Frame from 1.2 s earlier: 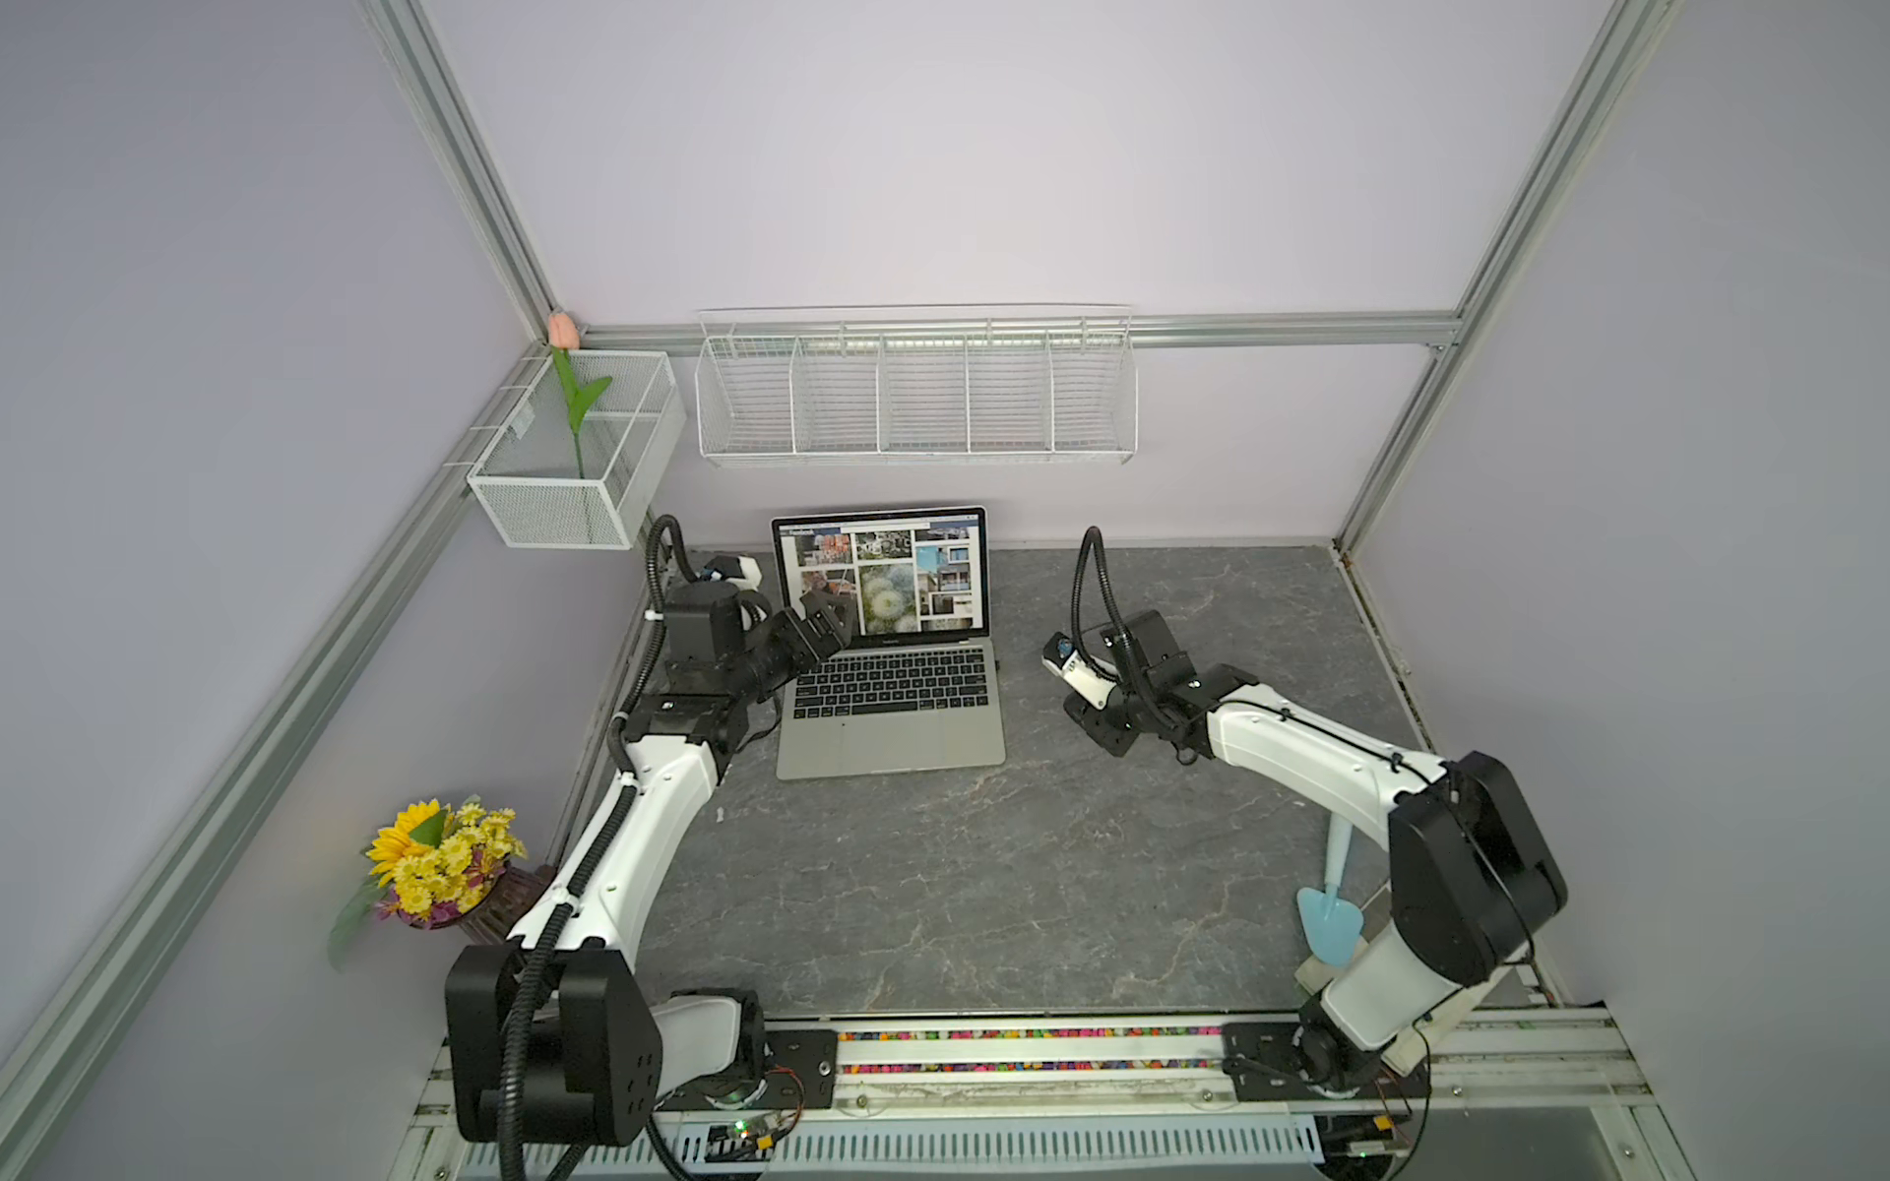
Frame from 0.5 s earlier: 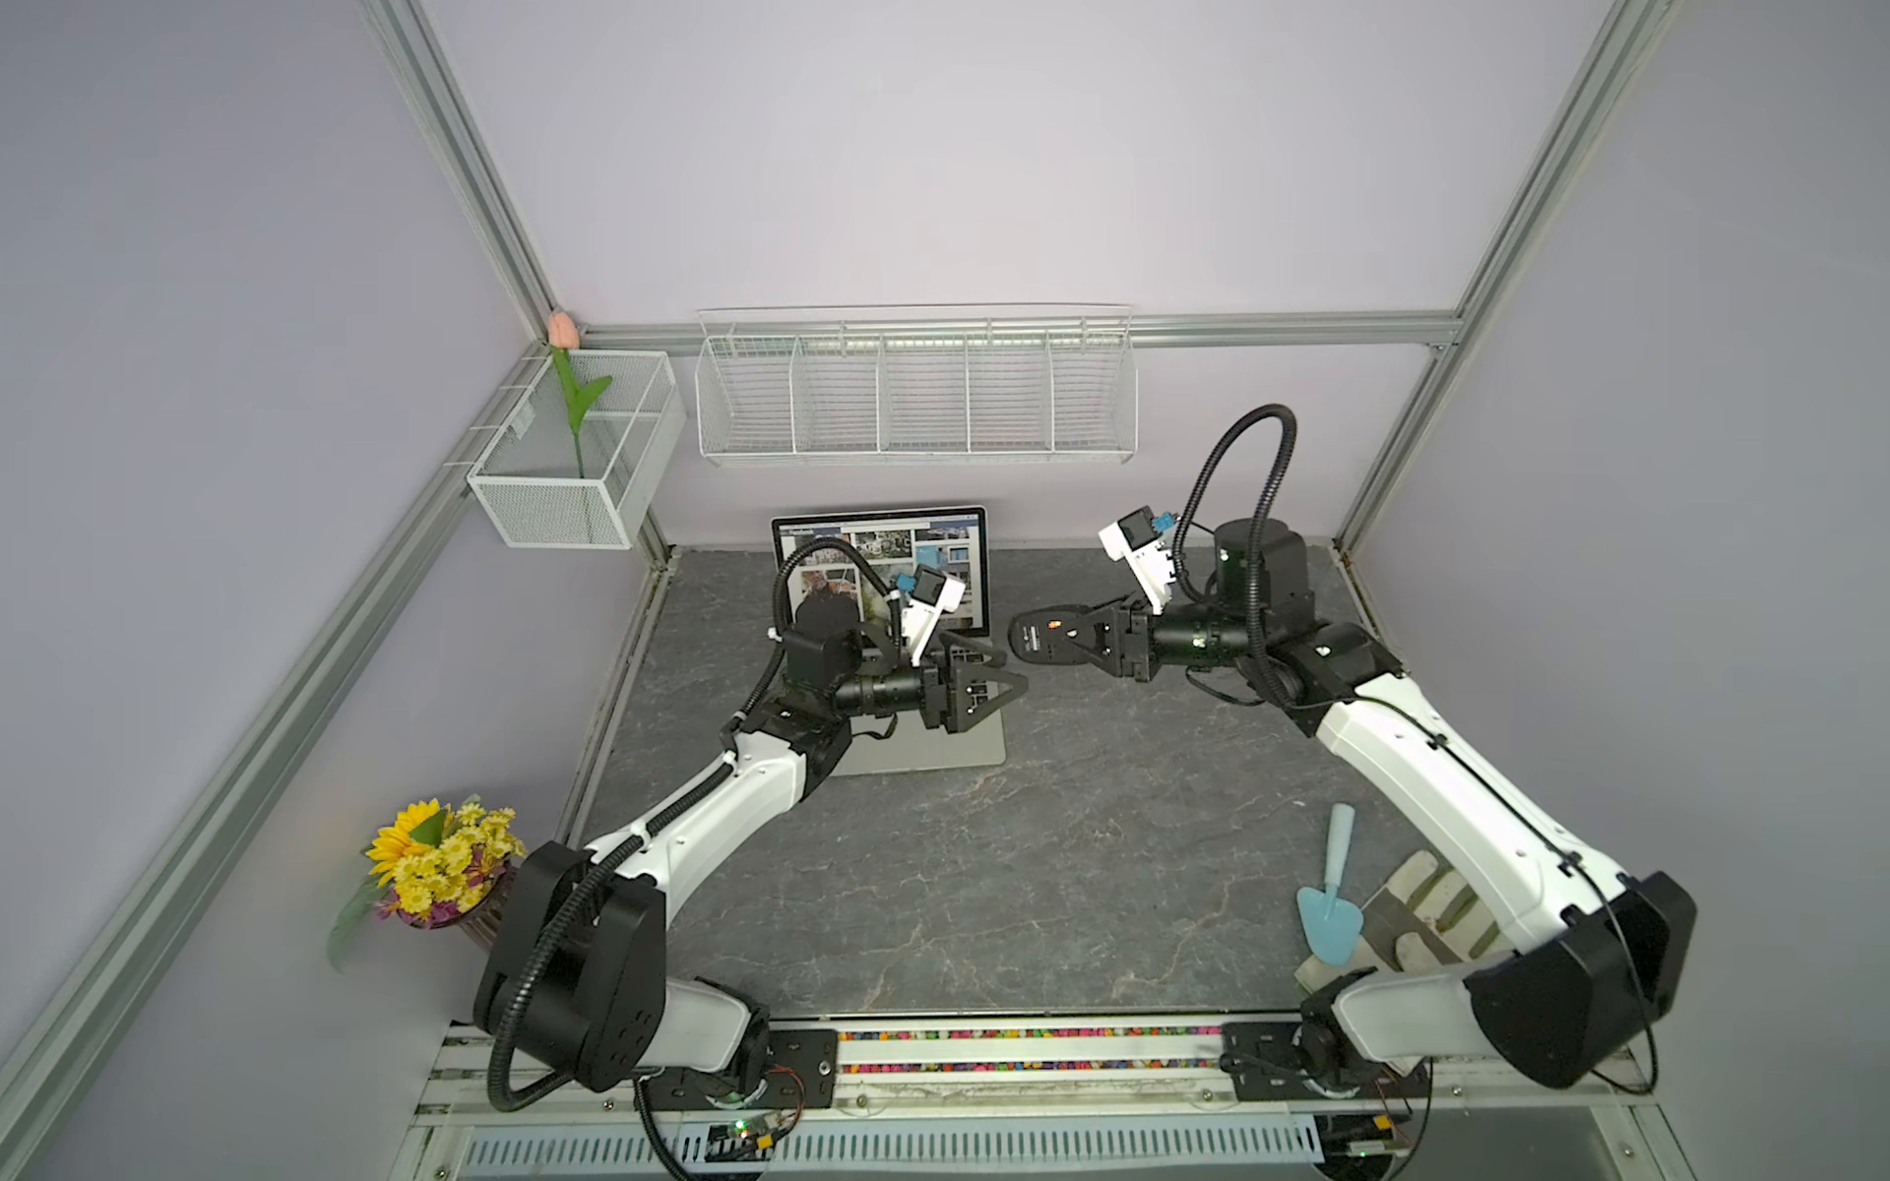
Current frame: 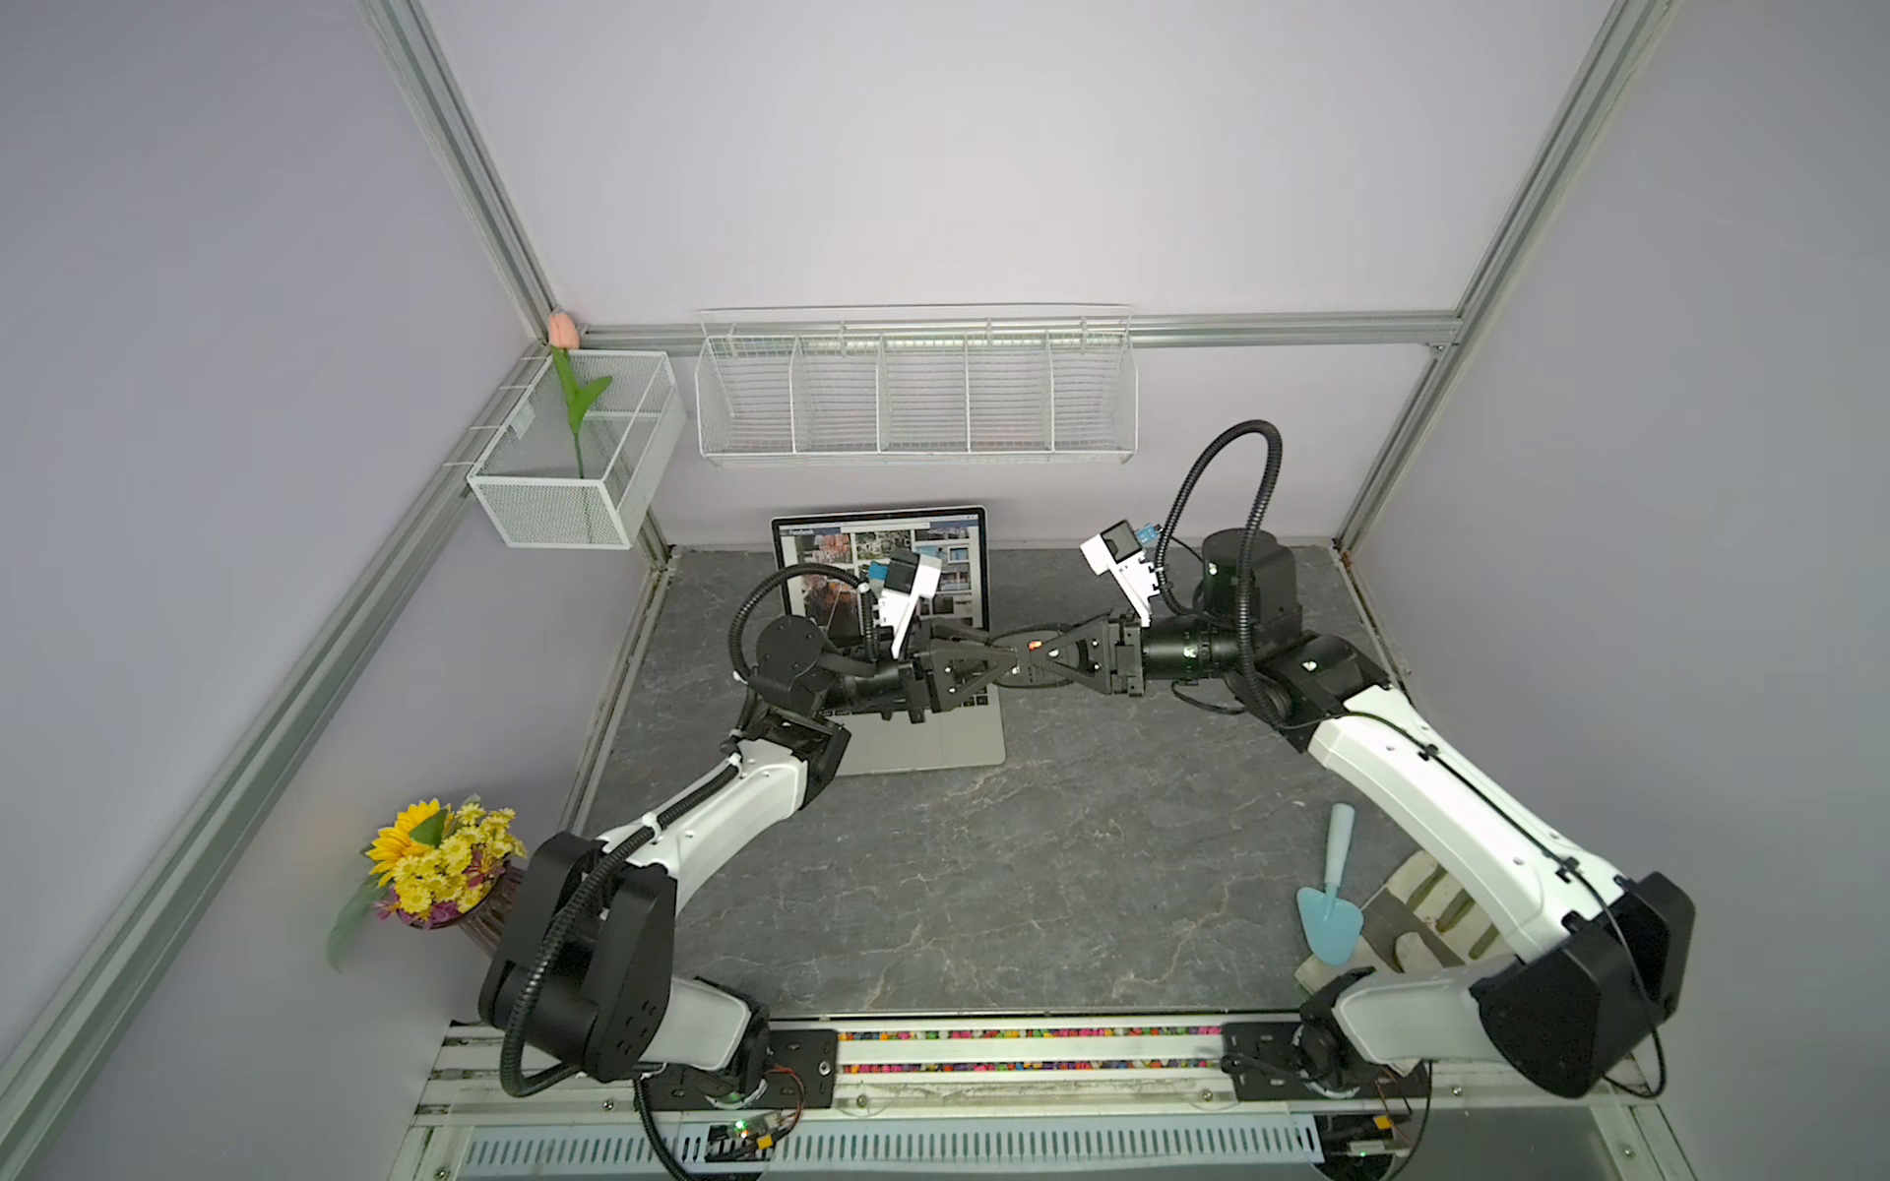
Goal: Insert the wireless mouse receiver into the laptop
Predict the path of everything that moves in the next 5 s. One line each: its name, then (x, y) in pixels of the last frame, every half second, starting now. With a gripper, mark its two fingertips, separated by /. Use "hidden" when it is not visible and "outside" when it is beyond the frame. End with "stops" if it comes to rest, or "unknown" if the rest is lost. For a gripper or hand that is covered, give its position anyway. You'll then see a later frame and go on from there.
black wireless mouse: (1039, 658) (1028, 647) (1016, 629) (1002, 608) (998, 614) (1001, 609) (1001, 598) (1068, 643) (1084, 706) stops
robot's left gripper: (1012, 648)/(1012, 660) (1004, 638)/(1005, 647) (997, 617)/(1001, 626) (978, 585)/(983, 593) (977, 598)/(979, 605) (978, 593)/(980, 599) (983, 579)/(985, 586) (864, 575)/(906, 575) (700, 681)/(767, 641) (668, 714)/(732, 665) (650, 762)/(720, 718)
robot's right gripper: (1032, 655)/(1038, 649) (1020, 645)/(1024, 638) (1004, 631)/(1009, 622) (988, 600)/(995, 585) (1031, 628)/(1042, 597) (1024, 637)/(1028, 626) (1014, 624)/(1018, 616) (1073, 657)/(1091, 645) (1105, 720)/(1114, 702) (1087, 747)/(1105, 703) (1183, 681)/(1248, 659)

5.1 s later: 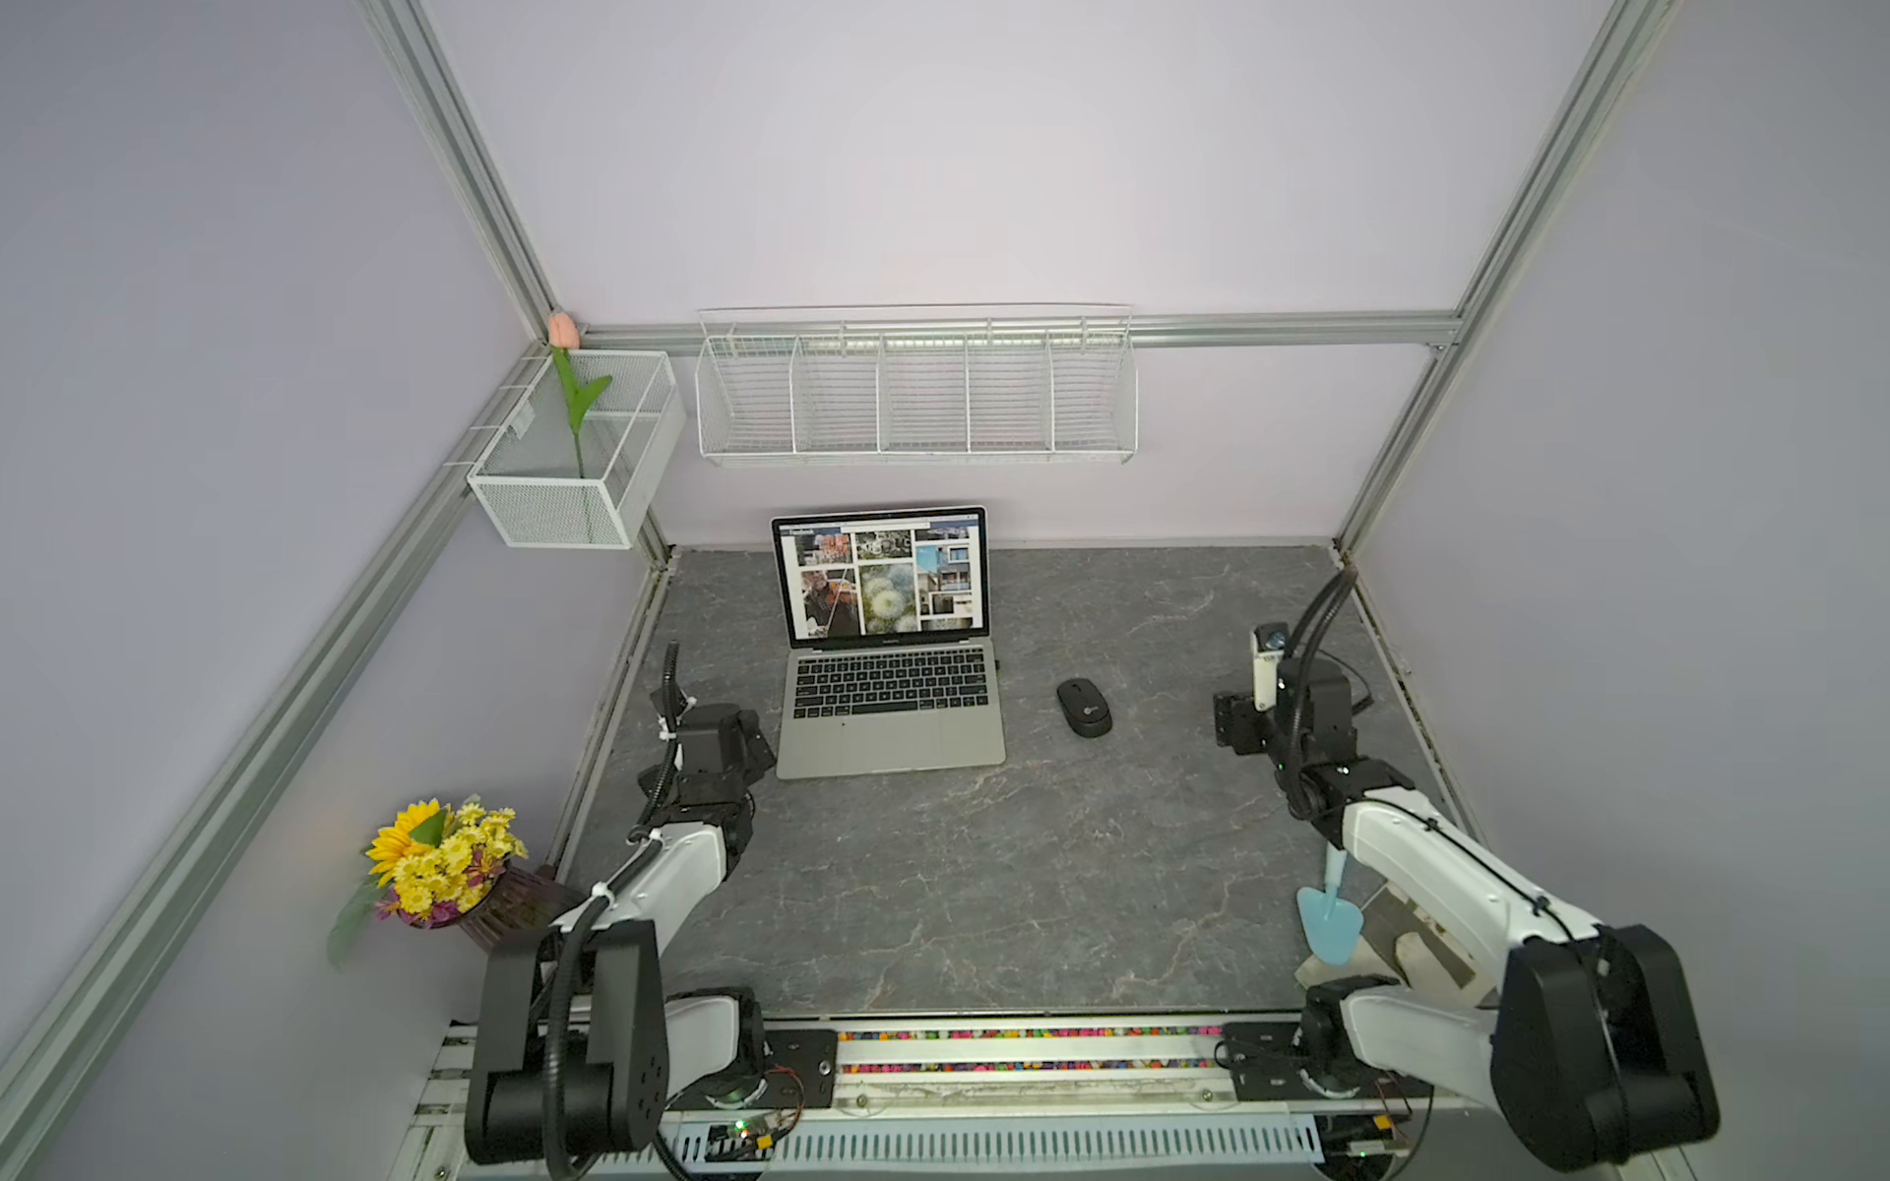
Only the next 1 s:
robot's left gripper: (665, 768)/(735, 730) (712, 718)/(783, 702) (713, 705)/(784, 692)

